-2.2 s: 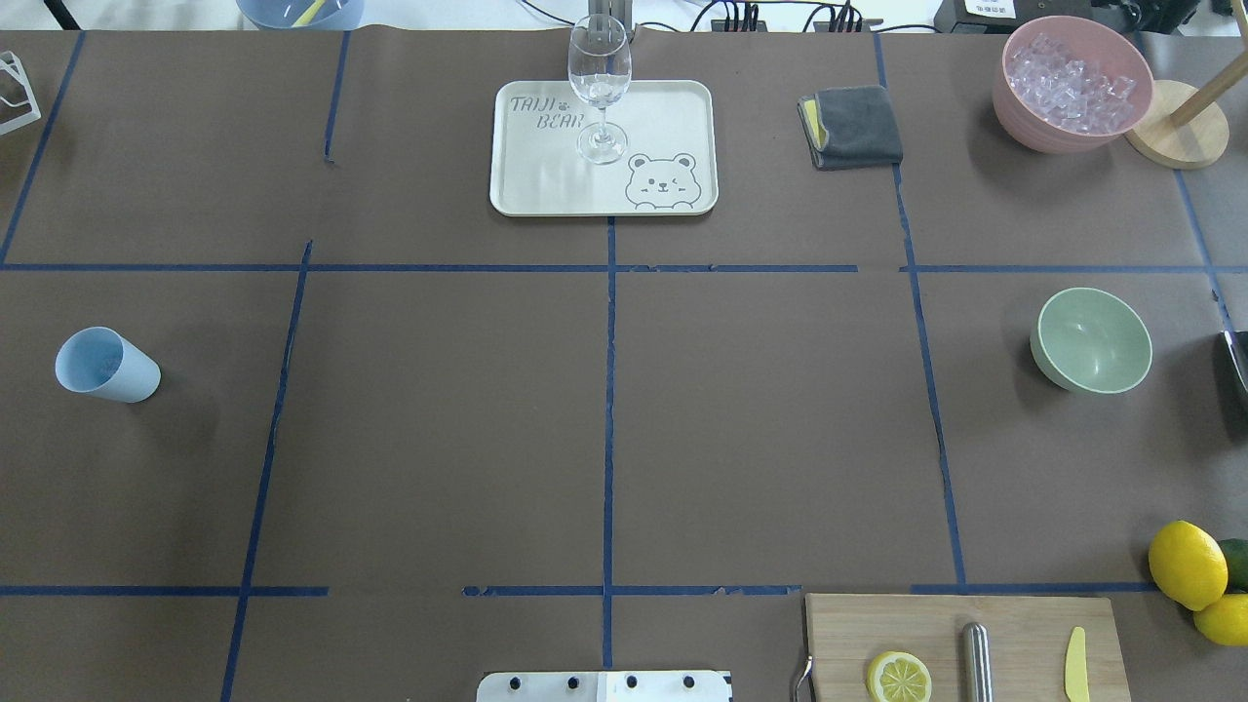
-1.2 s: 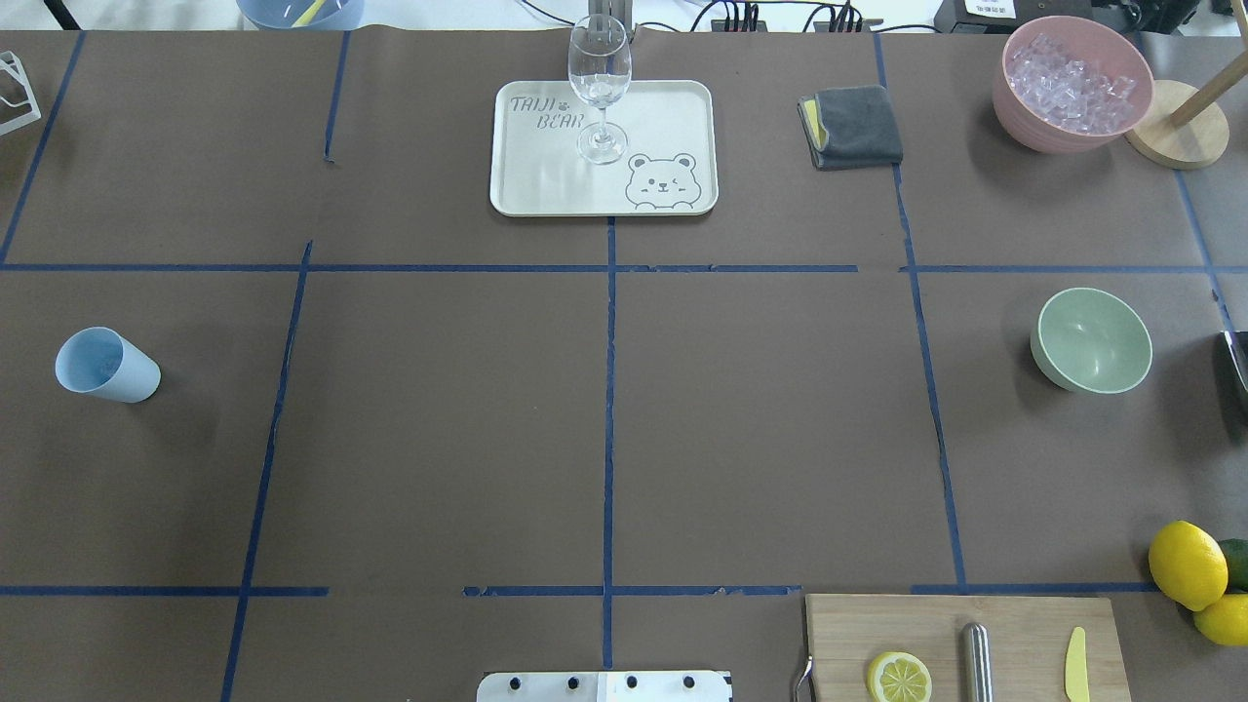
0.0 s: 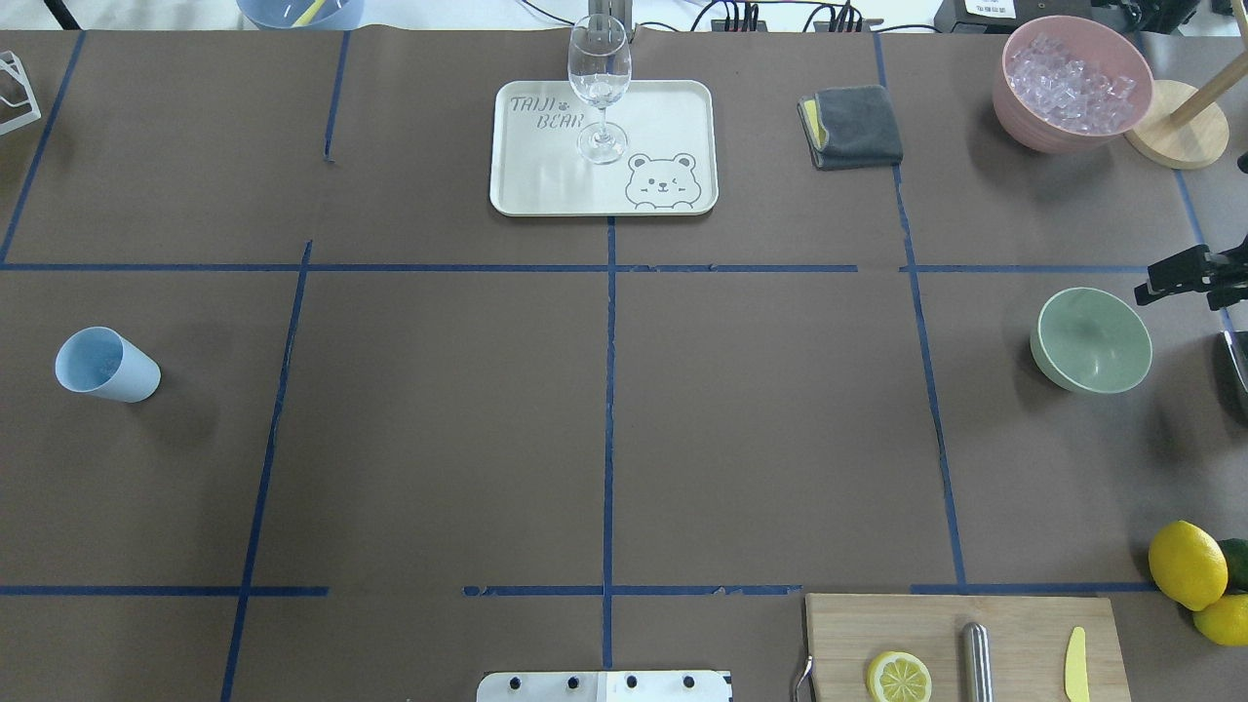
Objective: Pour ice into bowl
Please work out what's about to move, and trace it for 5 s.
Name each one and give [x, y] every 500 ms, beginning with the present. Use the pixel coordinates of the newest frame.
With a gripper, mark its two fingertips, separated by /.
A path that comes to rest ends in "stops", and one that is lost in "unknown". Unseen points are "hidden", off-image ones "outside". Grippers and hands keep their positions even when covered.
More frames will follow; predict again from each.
green bowl: [1092, 341] [1092, 341] [1092, 341] [1084, 345] [1069, 352] [991, 324] [786, 297] [607, 325] [458, 326] [430, 345] [432, 352]
robot's left gripper: outside outside outside outside outside outside/[29, 413] outside/[62, 439] [16, 443]/[97, 440] [33, 440]/[112, 436] [51, 441]/[129, 437] [63, 439]/[140, 436]
robot's right gripper: [1152, 297]/[1219, 301] [1110, 317]/[1179, 320] [1100, 340]/[1165, 342] [1098, 350]/[1129, 353] [1098, 362]/[1102, 362] [1039, 334]/[1043, 335] [848, 317]/[852, 319] [675, 349]/[679, 351] [514, 352]/[518, 354] [480, 363]/[484, 365] [474, 370]/[507, 382]

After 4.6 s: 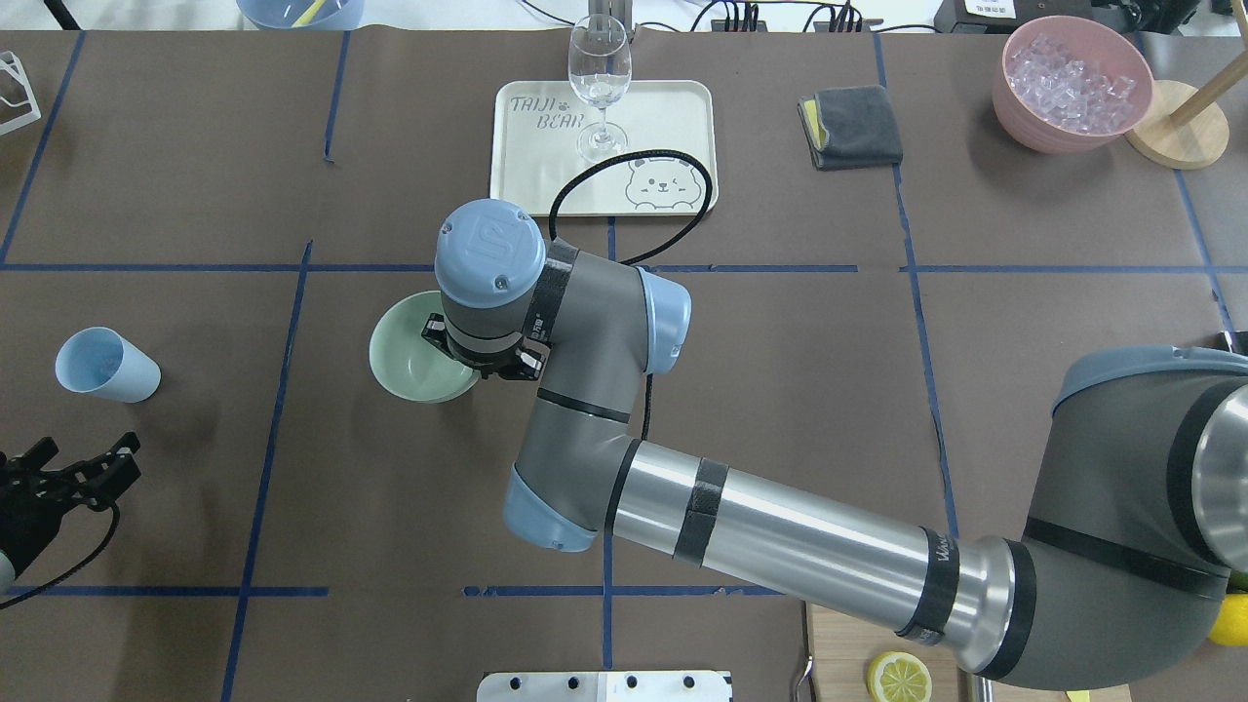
light blue cup: [107, 365] [107, 365] [107, 365] [107, 365] [107, 365] [109, 363] [111, 359] [111, 357] [113, 348] [121, 312] [175, 288]
robot's left gripper: [54, 441]/[132, 438] [64, 438]/[141, 435] [64, 430]/[141, 427] [70, 422]/[147, 419] [65, 407]/[142, 402] [73, 386]/[150, 381] [89, 360]/[167, 355] [83, 353]/[159, 348] [97, 344]/[155, 341] [108, 303]/[170, 307] [159, 277]/[223, 289]
robot's right gripper: [480, 367]/[484, 368] [470, 368]/[511, 384] [446, 357]/[516, 385] [440, 354]/[511, 382] [459, 344]/[532, 373] [545, 325]/[617, 351] [567, 309]/[639, 334] [564, 304]/[636, 330] [563, 303]/[635, 329] [591, 315]/[664, 340] [637, 332]/[710, 355]

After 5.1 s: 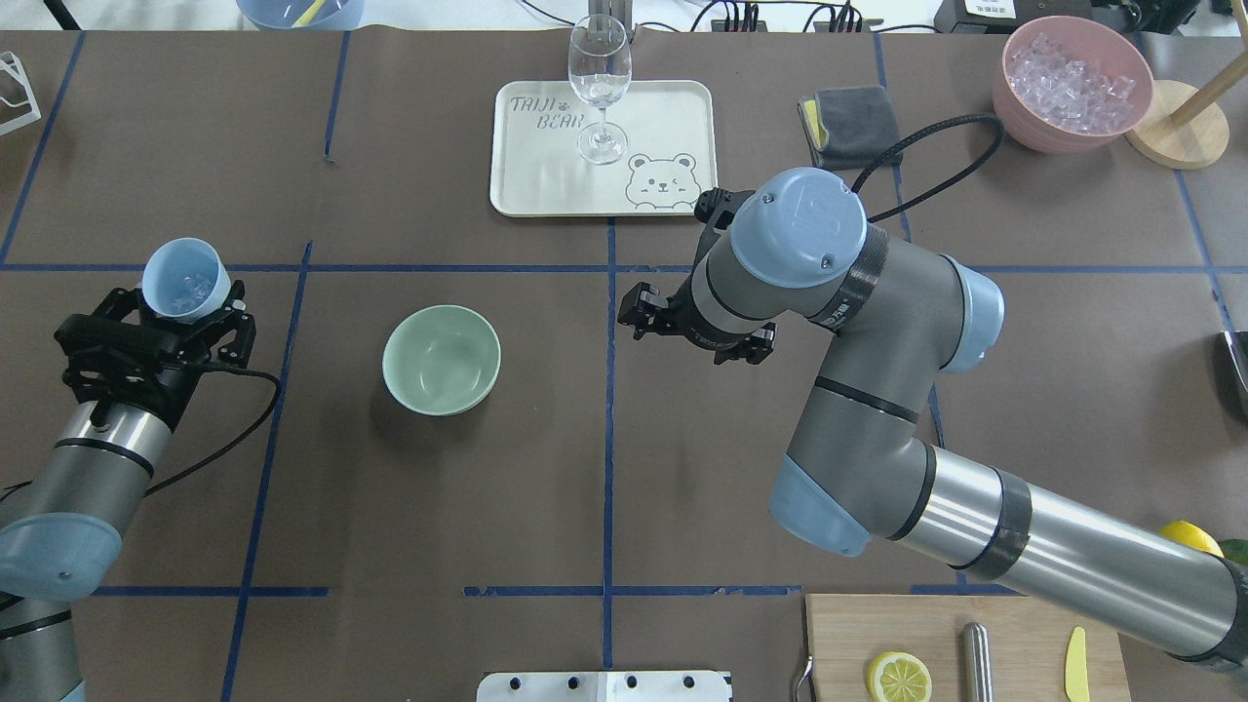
light blue cup: [189, 283] [240, 274] [290, 265] [341, 256] [342, 267] [341, 280] [334, 277] [331, 277] [330, 285] [323, 286] [320, 281]
small batch of ice cubes: [193, 294] [240, 283] [288, 271] [335, 260] hidden hidden hidden [391, 309] [447, 361] stops
robot's left gripper: [173, 271]/[237, 285] [230, 251]/[293, 274] [266, 243]/[326, 268] [308, 234]/[363, 264] [329, 252]/[376, 284] [324, 250]/[356, 286] [324, 240]/[336, 277] [323, 241]/[329, 277] [323, 248]/[327, 283] [316, 250]/[316, 284] [318, 245]/[311, 278]
robot's right gripper: [639, 333]/[713, 355] [655, 341]/[729, 363] [656, 345]/[730, 367] [657, 346]/[730, 368] [665, 350]/[739, 369] [665, 351]/[738, 370] [658, 348]/[731, 367] [657, 350]/[730, 368] [654, 355]/[727, 374] stops

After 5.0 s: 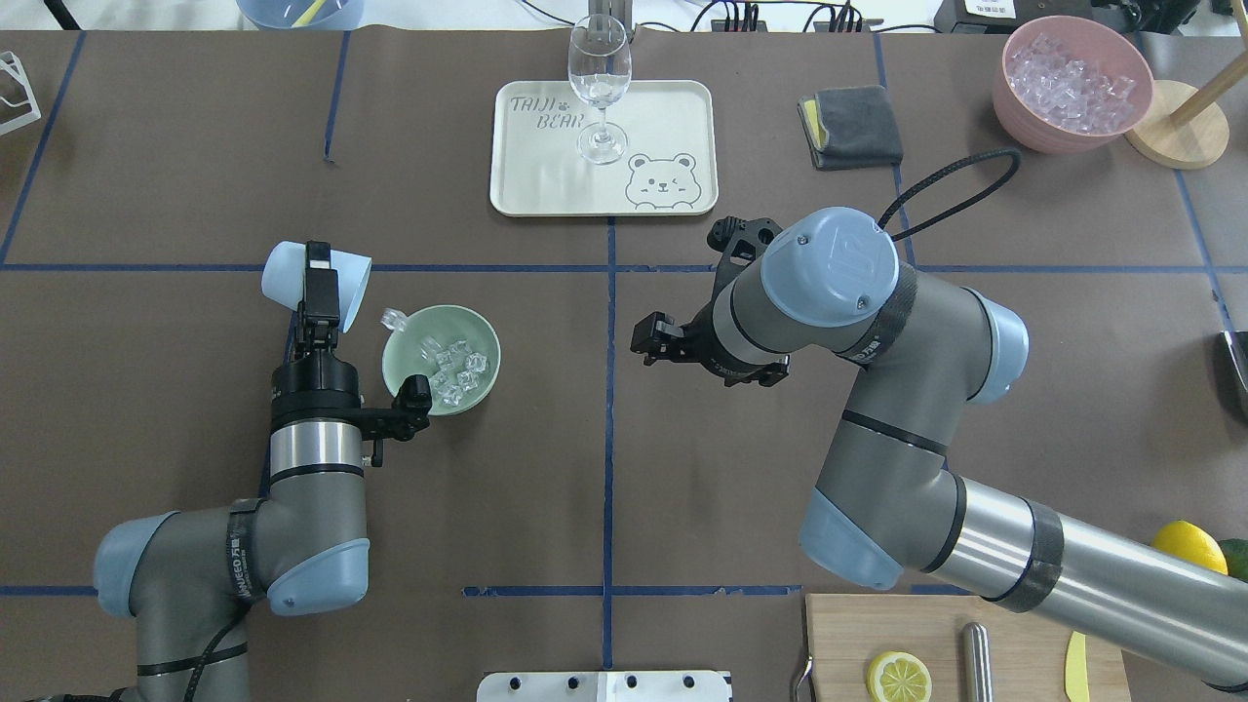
light blue cup: [320, 281] [318, 279] [305, 283] [252, 293] [140, 311] [28, 330] [7, 342] [6, 350] [6, 351] [9, 352] [30, 360]
robot's left gripper: [318, 246]/[311, 279] [319, 243]/[308, 276] [313, 244]/[304, 277] [259, 253]/[255, 285] [124, 270]/[136, 302] outside/[28, 318] outside/[16, 334] outside/[32, 342] outside/[48, 347] outside/[62, 350] [19, 344]/[79, 356]
robot's right gripper: [650, 358]/[724, 377] [650, 360]/[723, 379] [648, 360]/[722, 380] [644, 363]/[717, 383] [639, 372]/[712, 391] [629, 384]/[702, 403] [624, 390]/[698, 409] stops

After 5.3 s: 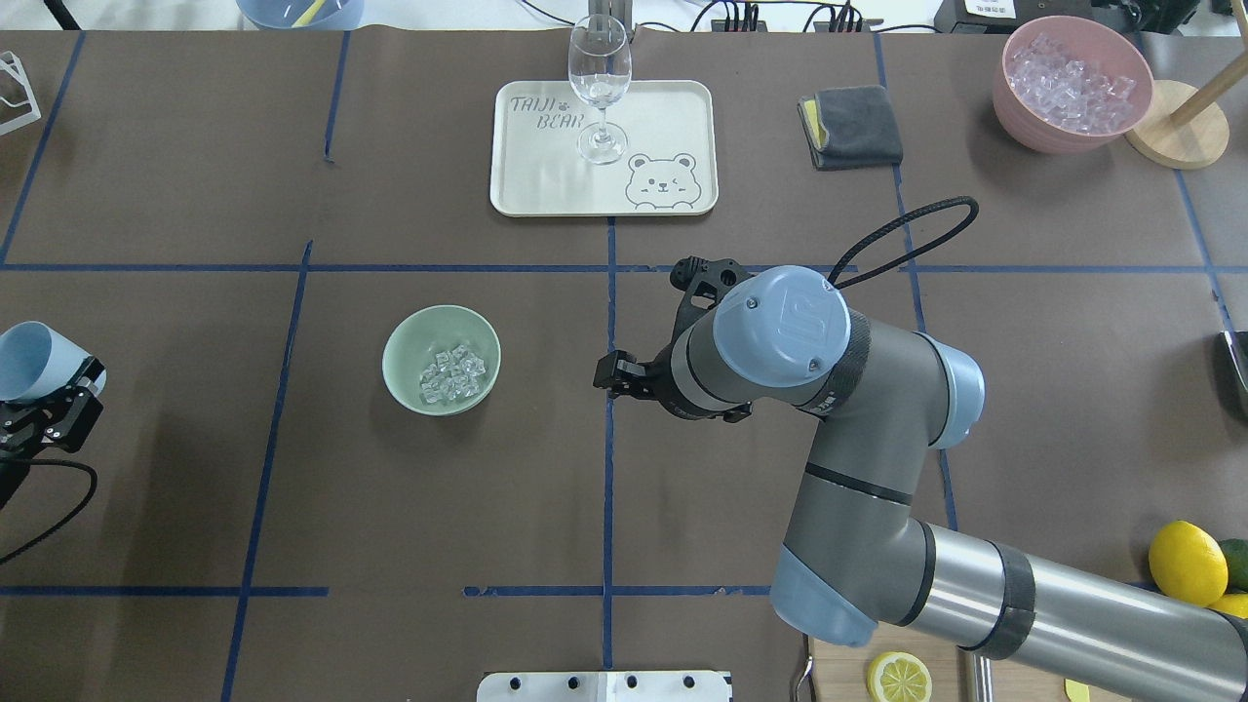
light blue cup: [47, 367] [84, 370] [100, 374] [106, 375] [107, 378] [107, 382] stops
robot's left gripper: [38, 351]/[94, 360] [82, 358]/[135, 365] [97, 363]/[151, 370] [102, 366]/[155, 374] [95, 369]/[157, 379] [93, 373]/[164, 385] [90, 377]/[160, 389] [86, 385]/[155, 399] [68, 401]/[136, 415] [67, 417]/[131, 432] [33, 439]/[96, 457]
robot's right gripper: [617, 390]/[691, 410] [608, 393]/[682, 413] [604, 394]/[679, 414] [604, 395]/[679, 415] [604, 395]/[679, 415] [604, 395]/[678, 415] [603, 396]/[678, 416] [598, 402]/[673, 421] [557, 398]/[631, 418] [534, 388]/[607, 407] [503, 374]/[576, 393]

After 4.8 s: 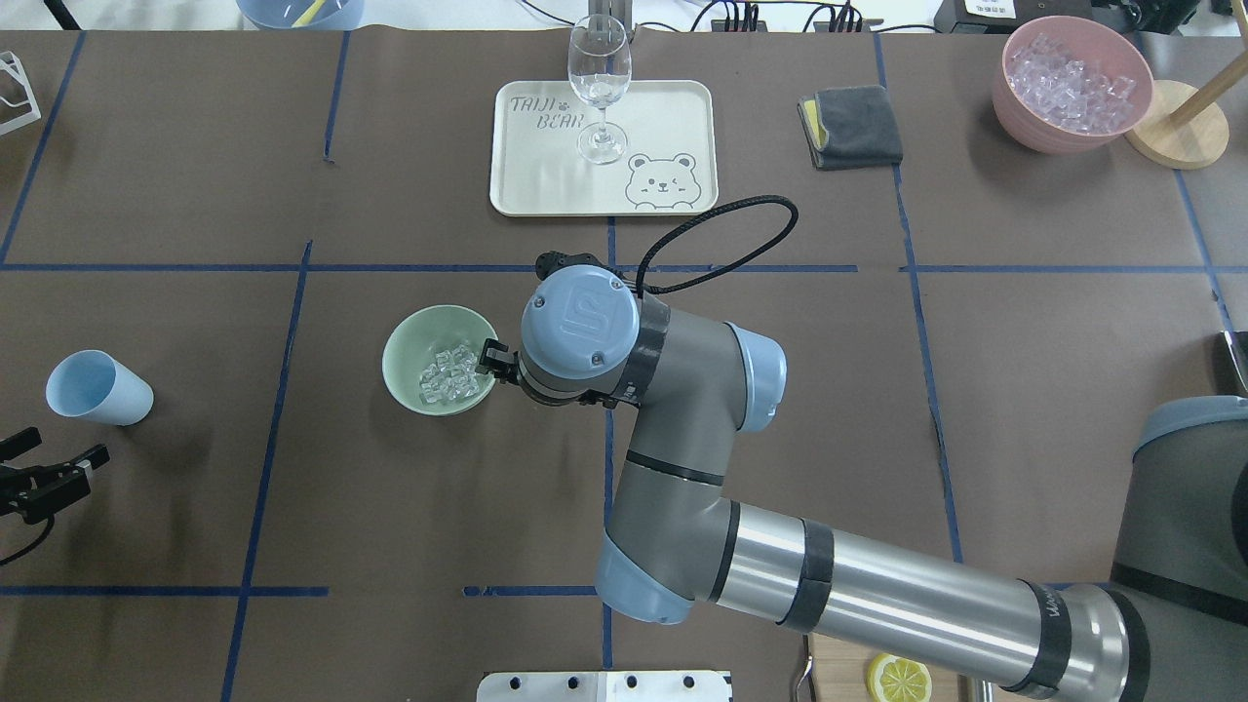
green bowl: [441, 361] [441, 361] [441, 361] [444, 363] [437, 351] [486, 333] [582, 315] [805, 273] [967, 302] [1071, 329] [1095, 355]
small batch of ice cubes: [452, 372] [452, 372] [452, 372] [456, 376] [450, 368] [497, 351] [589, 335] [798, 292] [952, 318] [1049, 342] [1069, 364]
robot's left gripper: [42, 432]/[106, 449] [17, 449]/[80, 468] [7, 456]/[69, 476] outside/[50, 483] outside/[48, 456] outside/[66, 373] outside/[60, 266] outside/[18, 201] outside outside outside
robot's right gripper: [512, 378]/[585, 398] [476, 364]/[549, 384] [467, 361]/[537, 379] [494, 377]/[512, 382] [480, 370]/[484, 371] [526, 356]/[530, 357] [670, 321]/[674, 322] [836, 263]/[840, 264] [1025, 270]/[1029, 270] [1130, 341]/[1134, 341] [1146, 361]/[1154, 361]

